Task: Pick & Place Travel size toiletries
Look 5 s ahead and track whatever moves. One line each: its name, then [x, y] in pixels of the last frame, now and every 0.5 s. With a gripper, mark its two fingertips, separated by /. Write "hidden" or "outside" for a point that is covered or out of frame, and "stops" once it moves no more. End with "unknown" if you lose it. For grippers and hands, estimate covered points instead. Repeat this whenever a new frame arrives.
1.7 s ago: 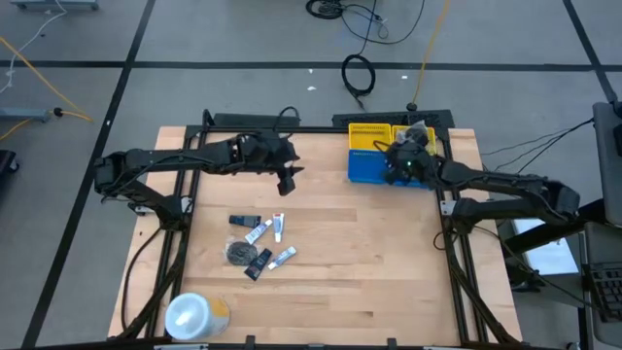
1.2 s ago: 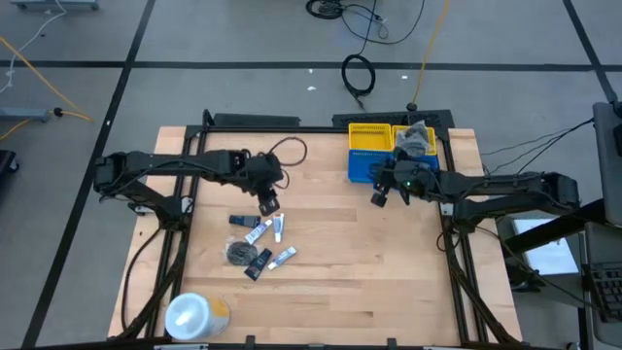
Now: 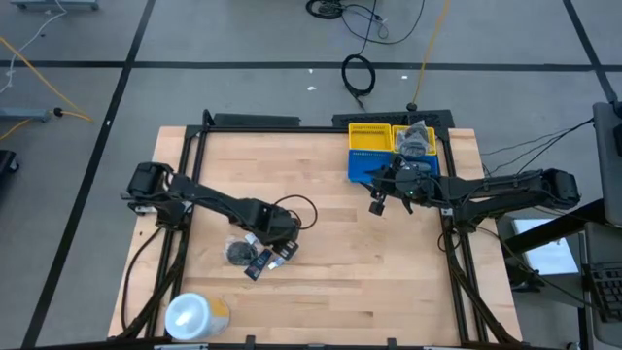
white tube with teal stripe: hidden hidden hidden hidden hidden hidden hidden [262, 207] [262, 207] [264, 208] [308, 190]
robot's left gripper: [274, 240]/[281, 246] [272, 234]/[280, 239] [275, 230]/[283, 234] [272, 222]/[280, 225] [268, 218]/[275, 223] [273, 204]/[274, 213] [280, 207]/[280, 216] [281, 207]/[280, 216] [279, 207]/[279, 215] [283, 210]/[283, 213] [317, 191]/[317, 194]

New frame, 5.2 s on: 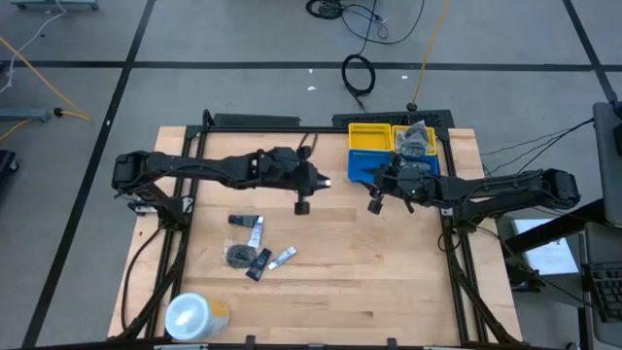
white tube with teal stripe: [326, 183] [336, 192] [334, 199] [334, 200] [335, 201] [335, 196] [334, 180] [348, 170] [361, 160] [367, 163] [368, 171]
robot's left gripper: [330, 182]/[330, 185] [341, 191]/[340, 194] [339, 200]/[338, 203] [339, 201]/[337, 204] [339, 201]/[337, 205] [341, 189]/[338, 200] [324, 170]/[321, 186] [297, 172]/[298, 185] [285, 179]/[288, 190] [280, 181]/[284, 192] [274, 184]/[278, 194]
robot's right gripper: [358, 178]/[361, 169] [344, 180]/[347, 171] [337, 195]/[338, 185] [334, 202]/[334, 192] [334, 199]/[334, 199] [334, 199]/[334, 199] [340, 176]/[340, 176] [365, 161]/[365, 161] [378, 162]/[378, 162] stops

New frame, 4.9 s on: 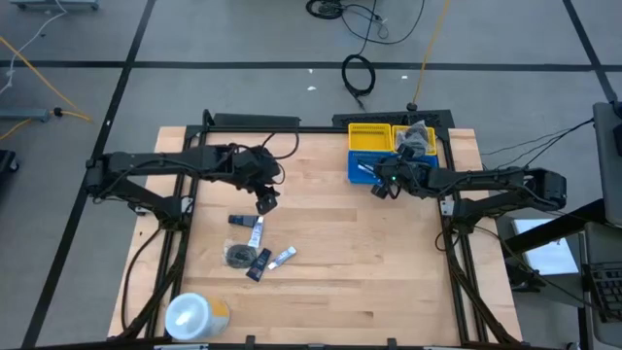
white tube with blue lettering: [257, 232] [257, 232] [257, 233] [257, 234] [256, 240] [255, 247] [255, 247] [255, 247] hidden hidden hidden
round black item in clear wrap: [240, 256] [240, 256] [240, 256] [240, 256] [233, 259] [223, 263] stops
robot's left gripper: [276, 183]/[280, 194] [261, 196]/[269, 202] [256, 210]/[265, 215] [256, 219]/[265, 224] [260, 222]/[260, 223] [264, 221]/[264, 221] [266, 235]/[266, 235] [257, 254]/[262, 258] [252, 258]/[262, 264] [243, 257]/[253, 263] [239, 252]/[249, 259]
robot's right gripper: [377, 164]/[380, 160] [366, 167]/[370, 161] stops

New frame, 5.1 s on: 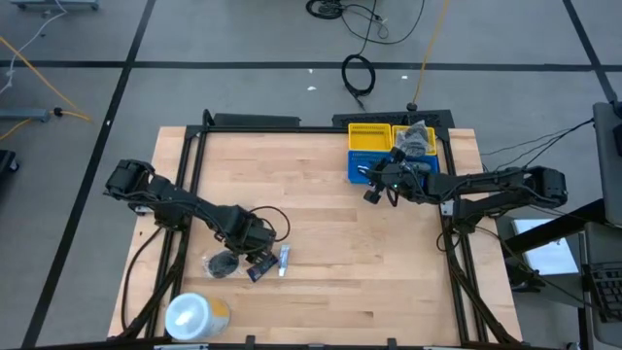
white tube with blue lettering: hidden hidden hidden [280, 227] [296, 205] [316, 177] [323, 162] [322, 160] [321, 159] [322, 157] [324, 154]
robot's left gripper: [239, 252]/[249, 258] [238, 254]/[248, 260] [244, 258]/[246, 259] [253, 248]/[254, 250] [292, 219]/[293, 221] [312, 184]/[313, 186] [319, 167]/[321, 169] [318, 165]/[320, 168] stops
robot's right gripper: [365, 168]/[368, 162] [365, 168]/[368, 162] [365, 168]/[368, 162] [364, 169]/[368, 163] [347, 181]/[349, 175] [342, 171]/[345, 165] [337, 161]/[340, 156] [327, 160]/[330, 154] [328, 158]/[331, 152] [325, 154]/[326, 152] [326, 153]/[326, 153]

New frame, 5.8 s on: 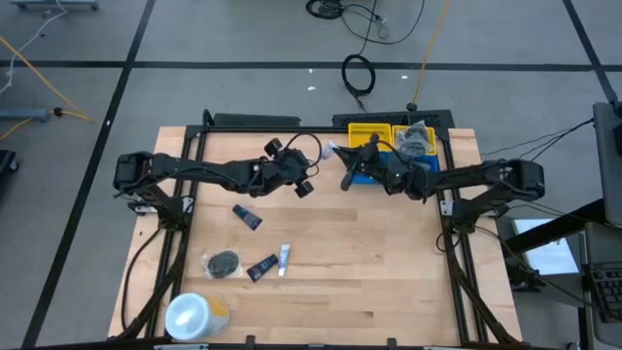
white tube with blue lettering: [328, 151] [359, 158] [366, 160] stops
robot's left gripper: [302, 153]/[310, 163] [287, 164]/[294, 177] [292, 188]/[296, 201] [291, 199]/[294, 212] [290, 202]/[294, 215] [286, 217]/[291, 228] [284, 232]/[292, 241] [279, 240]/[289, 248] [280, 245]/[291, 251] [280, 246]/[289, 250] [299, 246]/[299, 246]
robot's right gripper: [335, 147]/[335, 147] [363, 152]/[363, 152] [375, 153]/[375, 153] [378, 157]/[378, 156] [374, 160]/[379, 153] [361, 171]/[367, 163] [360, 175]/[365, 167] [365, 180]/[369, 172] stops

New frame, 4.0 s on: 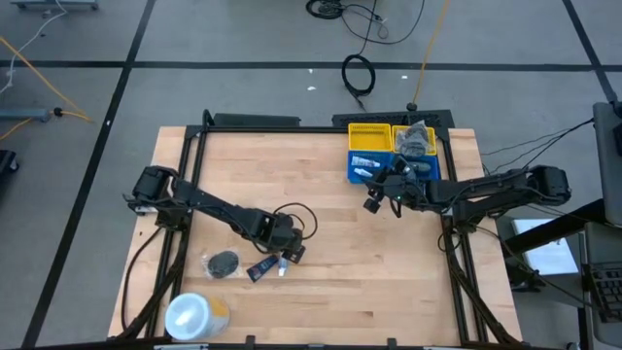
pale blue toothpaste tube: [284, 260] [282, 259] [293, 257] hidden hidden [332, 239] [334, 241] [334, 240] [332, 237] [334, 225] [339, 210]
robot's left gripper: [280, 245]/[291, 251] [280, 246]/[289, 250] [299, 246]/[299, 246] [327, 236]/[327, 237] [338, 236]/[338, 236] [344, 233]/[344, 234] [347, 232]/[347, 233] [345, 232]/[345, 234] [343, 232]/[344, 234] [335, 222]/[337, 234] [313, 214]/[317, 226]
robot's right gripper: [363, 178]/[367, 171] [362, 178]/[367, 171] [362, 178]/[367, 171] [351, 200]/[352, 192] [348, 221]/[347, 213] [349, 234]/[346, 225] [348, 236]/[345, 228] [343, 231]/[343, 230] [343, 230]/[343, 230] [343, 226]/[343, 226] [356, 196]/[356, 196]

